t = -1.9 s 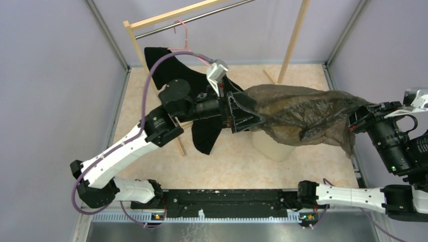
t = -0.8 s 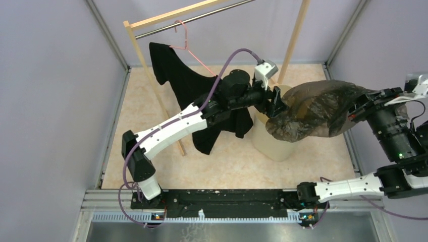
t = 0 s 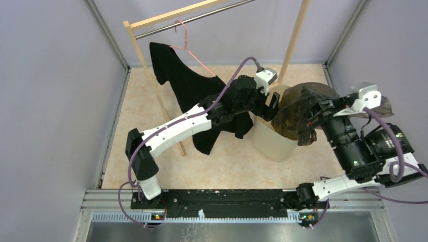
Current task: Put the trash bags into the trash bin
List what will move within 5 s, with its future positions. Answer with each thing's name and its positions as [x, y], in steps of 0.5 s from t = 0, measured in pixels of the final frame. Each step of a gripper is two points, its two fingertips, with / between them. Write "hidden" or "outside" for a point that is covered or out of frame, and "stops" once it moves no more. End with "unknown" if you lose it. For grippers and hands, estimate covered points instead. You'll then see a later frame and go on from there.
translucent dark trash bag: [312, 110] [299, 107] [286, 104] [289, 105] [290, 111] [289, 112] [284, 112] [284, 112] [283, 112] [281, 108] [280, 106]
robot's left gripper: [264, 100]/[280, 111] [238, 98]/[256, 112] [239, 101]/[255, 115] [261, 104]/[274, 115] [269, 110]/[274, 113] [270, 111]/[270, 111] [267, 106]/[267, 106] [264, 104]/[264, 104] [263, 105]/[263, 105] [263, 106]/[263, 106] [263, 108]/[263, 108]
robot's right gripper: [304, 89]/[304, 89] [273, 75]/[273, 75] [269, 74]/[269, 74] [272, 79]/[272, 79] [269, 91]/[269, 91] [274, 97]/[278, 97] [283, 97]/[307, 95] [295, 108]/[322, 109] [303, 116]/[319, 121] [304, 110]/[305, 110] [303, 105]/[310, 106]

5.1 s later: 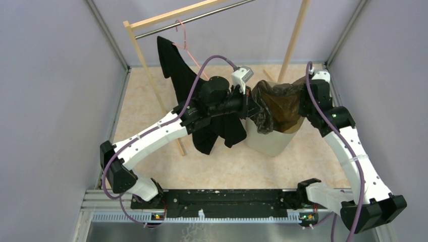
translucent dark trash bag: [280, 106] [282, 106] [283, 107] [283, 108] [282, 108] [283, 110] [285, 112] [287, 113] [287, 116] stops
robot's left gripper: [263, 109]/[263, 109] [265, 111]/[265, 111] [266, 111]/[266, 111] [264, 111]/[264, 111] [262, 108]/[262, 108] [259, 108]/[259, 108] [255, 116]/[255, 116] [251, 122]/[251, 122] [245, 129]/[247, 129] [234, 110]/[249, 122] [251, 83]/[266, 101]
robot's right gripper: [304, 106]/[309, 107] [312, 109]/[312, 109] [295, 111]/[312, 112] [266, 114]/[279, 110] [266, 108]/[274, 107] [276, 106]/[276, 106] [306, 129]/[306, 129] [305, 140]/[305, 140] [304, 147]/[304, 147] [320, 130]/[337, 135] [296, 99]/[320, 103]

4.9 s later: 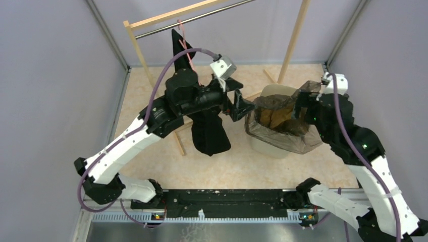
translucent dark trash bag: [287, 120] [287, 119] [286, 118] [284, 116] [286, 109] [284, 106] stops
robot's left gripper: [244, 85]/[258, 104] [255, 91]/[269, 107] [252, 87]/[262, 96] [252, 86]/[255, 88] [256, 81]/[256, 82] [256, 73]/[257, 73] [255, 79]/[262, 80] [244, 65]/[263, 72] [247, 73]/[262, 84] [248, 93]/[264, 105] [250, 96]/[252, 98]
robot's right gripper: [296, 103]/[321, 106] [302, 98]/[323, 102] [308, 103]/[323, 106] [316, 112]/[318, 112] [322, 107]/[322, 107] [322, 107]/[322, 107] [313, 104]/[323, 107] [299, 88]/[316, 89] [279, 94]/[296, 88] [292, 86]/[293, 85] [299, 82]/[299, 82]

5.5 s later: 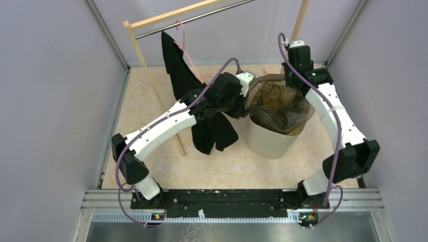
black T-shirt: [199, 96] [199, 96] [199, 96] [199, 96] [198, 95] [198, 94] [197, 94] [195, 92] [195, 89] stops
robot's left gripper: [242, 110]/[245, 111] [243, 111]/[246, 112] [243, 112]/[245, 113] [242, 116]/[244, 117] [243, 125]/[245, 126] [244, 134]/[245, 134] [231, 119]/[246, 131] [229, 96]/[247, 102] [227, 104]/[244, 109] [225, 110]/[241, 114] [230, 113]/[241, 116]
robot's right gripper: [293, 80]/[293, 80] [279, 75]/[295, 71] [258, 78]/[270, 72] [270, 76]/[272, 76] [273, 81]/[274, 81] [276, 80]/[286, 80] [302, 87]/[322, 91] [291, 115]/[301, 118] [300, 121]/[316, 126] [293, 124]/[298, 126] [296, 125]/[296, 125]

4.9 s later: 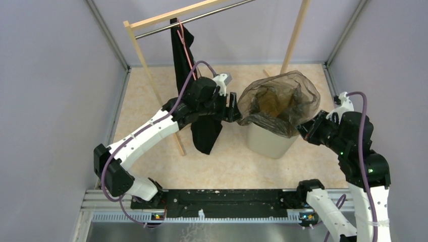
translucent dark trash bag: [280, 104] [280, 104] [282, 108] [283, 110] [277, 114] stops
black T-shirt: [195, 87] [195, 84] [195, 84] [194, 84] [192, 88] [199, 92] [199, 95] [199, 93] [198, 92] [197, 87] [196, 82]
robot's left gripper: [229, 113]/[242, 116] [236, 114]/[239, 115] [238, 115]/[238, 115] [237, 117]/[237, 117] [237, 124]/[238, 124] [226, 106]/[241, 114] [237, 89]/[254, 96] [238, 89]/[249, 94] [241, 92]/[244, 93] [247, 87]/[249, 87] [248, 91]/[249, 91]
robot's right gripper: [296, 125]/[296, 125] [299, 128]/[299, 128] [307, 142]/[307, 142] [307, 145]/[307, 145] [297, 143]/[304, 148] [313, 118]/[328, 124] [302, 96]/[316, 98] [305, 89]/[311, 90] [313, 87]/[313, 87] [312, 90]/[312, 90] [309, 94]/[309, 94]

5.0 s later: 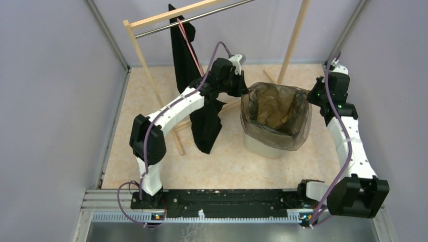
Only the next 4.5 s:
robot's left gripper: [248, 91]/[248, 92] [246, 98]/[246, 98] [246, 102]/[246, 102] [247, 107]/[247, 107] [246, 107]/[246, 107] [247, 109]/[247, 109] [246, 109]/[246, 109] [239, 110]/[242, 111] [237, 112]/[237, 112] [238, 115]/[238, 115]
robot's right gripper: [309, 94]/[309, 94] [305, 102]/[306, 103] [301, 113]/[302, 114] [300, 116]/[305, 118] [310, 112]/[322, 120] [294, 132]/[299, 136] [288, 140]/[291, 145] [314, 104]/[322, 110] [272, 100]/[281, 100] [265, 120]/[271, 118]

